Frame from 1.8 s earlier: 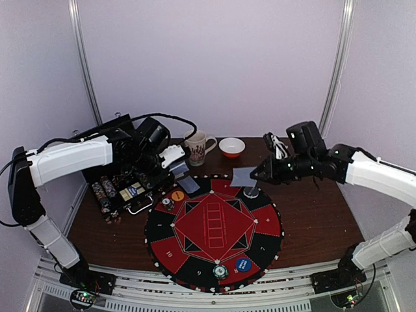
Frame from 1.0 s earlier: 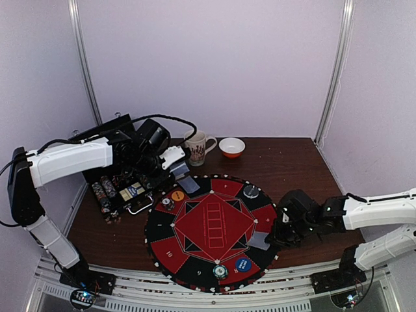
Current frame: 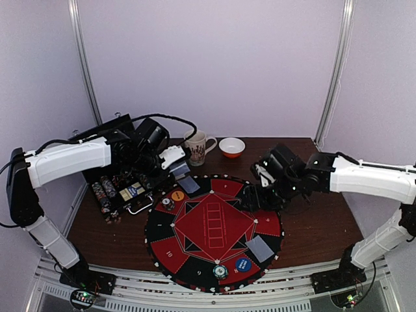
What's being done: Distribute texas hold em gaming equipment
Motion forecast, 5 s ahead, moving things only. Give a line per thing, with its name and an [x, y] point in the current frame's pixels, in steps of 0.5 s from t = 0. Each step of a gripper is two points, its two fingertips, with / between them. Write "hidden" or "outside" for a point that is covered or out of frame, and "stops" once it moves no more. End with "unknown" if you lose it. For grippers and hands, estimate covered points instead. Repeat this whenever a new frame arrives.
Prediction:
deck of blue-backed cards: [178, 168] [179, 165] [179, 166] [181, 169] [167, 163] [162, 161] [161, 163] [161, 163] [161, 163] [162, 163] [179, 174]
blue-backed playing card: [178, 166] [179, 164] [180, 165] [184, 168] [202, 156] [196, 172] [192, 172] [189, 179] stops
blue-backed playing card: hidden hidden hidden hidden [163, 159] [162, 160] [161, 162] [161, 162] [161, 162] [162, 161] [179, 172]
left gripper: [183, 161]/[176, 175] [183, 157]/[176, 173] [183, 158]/[176, 174] [185, 161]/[177, 176] [172, 155]/[165, 170] [167, 154]/[159, 169] [166, 156]/[159, 171] [166, 156]/[159, 171] [166, 156]/[159, 171] [166, 155]/[159, 170] [184, 166]/[176, 181]
right gripper: [242, 194]/[241, 206] [195, 153]/[197, 161] [186, 158]/[189, 165] [189, 162]/[190, 165] [209, 154]/[210, 157] [201, 173]/[202, 176] [196, 172]/[196, 175] [193, 178]/[194, 181] [192, 179]/[195, 185] [194, 162]/[199, 169] [196, 160]/[201, 168]

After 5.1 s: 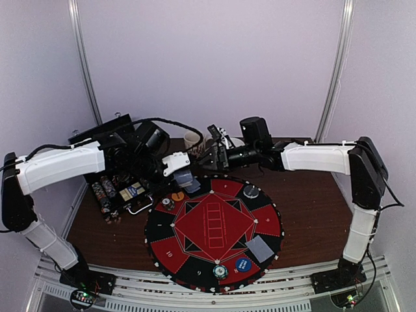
deck of blue-backed cards: [183, 176] [183, 176] [181, 175] [181, 175] [181, 176] [179, 177] [172, 170] [173, 170] [174, 170] [174, 170] [178, 171]
blue-backed playing card: [183, 174] [183, 174] [182, 174] [182, 174] [183, 175] [192, 172] [244, 177] [265, 226] [262, 239] [261, 245] [261, 246]
blue-backed ace card: hidden hidden hidden hidden hidden [179, 175] [172, 168] [173, 168] [174, 168] [174, 168] [178, 169]
left gripper: [187, 168]/[179, 183] [187, 167]/[179, 183] [186, 167]/[178, 183] [185, 166]/[178, 182] [185, 168]/[177, 183] [184, 168]/[176, 184] [177, 162]/[170, 177] [178, 162]/[170, 177] [178, 162]/[171, 177] [178, 162]/[171, 177] [182, 162]/[175, 179]
right gripper: [197, 160]/[201, 168] [187, 164]/[191, 172] [183, 168]/[187, 175] [185, 171]/[188, 175] [190, 171]/[191, 173] [199, 165]/[200, 167] [253, 175]/[254, 177] [272, 224]/[273, 227] [270, 235]/[271, 239] [274, 238]/[277, 246] [218, 176]/[222, 184]

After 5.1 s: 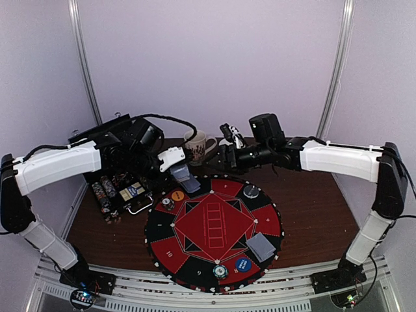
deck of blue-backed cards: [179, 172] [180, 172] [181, 171] [181, 172] [181, 173] [179, 172] [172, 167] stops
blue-backed ace card: [179, 170] [180, 170] [181, 169] [182, 170] [184, 171] [195, 166] [217, 164] [216, 187] [211, 210] [204, 237] [208, 240]
right gripper: [203, 161]/[208, 168] [188, 162]/[192, 170] [183, 167]/[187, 173] [186, 168]/[189, 172] [191, 168]/[193, 171] [203, 162]/[204, 165] [226, 162]/[227, 164] [224, 183]/[226, 185] [216, 205]/[217, 207] [207, 232]/[206, 233] [214, 237]/[213, 237]

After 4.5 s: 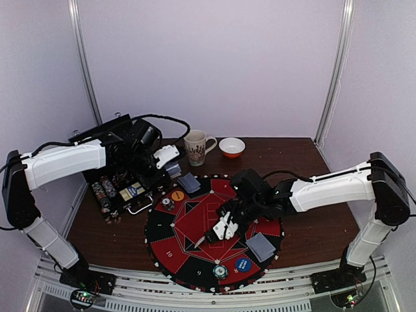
blue-backed ace card: [203, 239] [208, 240] [212, 240] [208, 216] [209, 207] [208, 205] stops
right gripper: [206, 235]/[205, 236] [215, 237]/[213, 237] [223, 240]/[222, 239] [218, 216]/[216, 214] [218, 207]/[216, 204] [212, 199]/[211, 195] [203, 197]/[205, 194] [204, 216]/[207, 218] [211, 210]/[214, 213] [212, 206]/[214, 209] [202, 208]/[205, 210]

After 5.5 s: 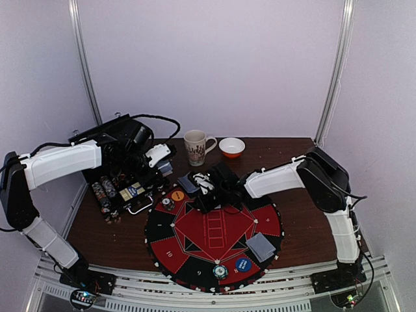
deck of blue-backed cards: [164, 168] [164, 168] [165, 168] [168, 169] [176, 171] [175, 171] [175, 172] [172, 170] [168, 167] stops
blue-backed face card: [164, 166] [164, 166] [165, 167] [168, 167] [176, 170] [176, 170] [177, 170] [188, 170] [210, 188] [210, 208] [206, 216]
left gripper: [169, 160]/[162, 175] [169, 160]/[162, 175] [170, 160]/[162, 175] [172, 161]/[165, 176] [179, 162]/[172, 178] [179, 163]/[172, 178] [179, 163]/[171, 179] [176, 162]/[169, 177] [172, 159]/[165, 174] stops
right gripper: [196, 205]/[198, 207] [198, 203]/[201, 206] [199, 186]/[203, 191] [197, 155]/[201, 162] [183, 166]/[188, 173] [178, 170]/[183, 174] [181, 169]/[184, 172] [195, 168]/[196, 170] [216, 182]/[218, 184] [216, 205]/[215, 204] [213, 216]/[211, 213]

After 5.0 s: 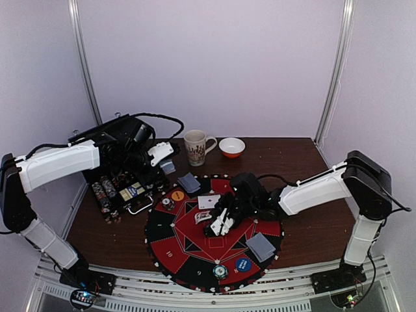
blue-backed face card: [206, 216] [209, 221] [209, 221] [209, 221] [210, 217] [211, 213] [212, 211] stops
right gripper: [212, 215]/[210, 213] [222, 222]/[223, 211] [203, 199]/[208, 202] [205, 222]/[209, 224] [210, 223]/[213, 225] [212, 217]/[214, 219] [212, 216]/[215, 218] [213, 218]/[216, 220] [210, 216]/[213, 218] [215, 193]/[218, 195] [214, 189]/[217, 191]

